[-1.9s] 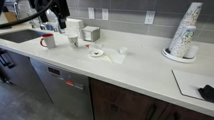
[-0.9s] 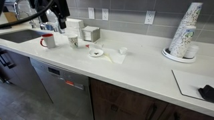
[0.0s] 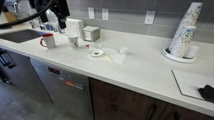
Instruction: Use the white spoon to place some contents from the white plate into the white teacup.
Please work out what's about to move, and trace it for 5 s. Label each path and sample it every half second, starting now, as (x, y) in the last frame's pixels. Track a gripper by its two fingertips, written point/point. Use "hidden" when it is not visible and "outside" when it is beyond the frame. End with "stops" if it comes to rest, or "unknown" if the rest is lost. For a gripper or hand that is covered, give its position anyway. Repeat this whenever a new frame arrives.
gripper: (63, 28)/(46, 22) (72, 25)/(50, 22) (92, 26)/(72, 27) (105, 38)/(89, 39) (113, 47)/(99, 49) (113, 46)/(99, 48) (113, 49)/(101, 51) (114, 54)/(103, 56) (114, 54)/(104, 57) (114, 54)/(104, 56) (111, 56)/(107, 57)

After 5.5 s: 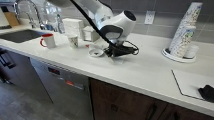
white plastic spoon: (109, 57) (108, 52) (105, 50) (102, 51) (100, 51) (101, 52) (101, 52) (100, 52) (99, 51) stops
gripper: (110, 56)/(109, 56) (110, 50)/(108, 50) (103, 51)/(102, 52) (102, 51)/(101, 52) (101, 51)/(100, 52) (103, 50)/(102, 51) (104, 51)/(103, 52) (103, 50)/(101, 51) (101, 50)/(100, 50) stops

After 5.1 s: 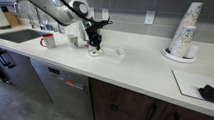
white plastic spoon: (97, 51) (97, 51) (96, 52) (97, 52) (96, 52) (97, 49) (100, 46) (110, 42) (119, 43) (121, 46) (122, 47)
gripper: (100, 49)/(99, 50) (98, 49)/(97, 50) (98, 50)/(97, 51) (99, 51)/(98, 52) (98, 52)/(97, 52) (97, 51)/(96, 51) (101, 45)/(100, 46) (113, 41)/(112, 42) (121, 42)/(120, 42) (124, 46)/(122, 47) (124, 47)/(122, 47)

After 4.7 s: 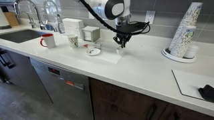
white plastic spoon: (122, 48) (122, 47) (123, 47) (124, 45) (124, 43) (122, 42) (116, 43) (109, 44) (102, 46) (99, 48) (99, 50)
gripper: (124, 47)/(122, 48) (124, 46)/(123, 46) (126, 46)/(124, 46) (126, 43)/(124, 44) (125, 41)/(125, 43) (124, 41)/(123, 42) (119, 39)/(118, 41) (110, 44)/(108, 44) (102, 46)/(101, 46) (99, 48)/(98, 48) (100, 50)/(99, 50)

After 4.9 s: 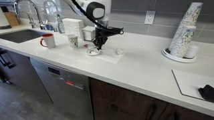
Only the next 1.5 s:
gripper: (100, 50)/(99, 50) (99, 52)/(98, 53) (100, 51)/(96, 52) (100, 46)/(91, 48)

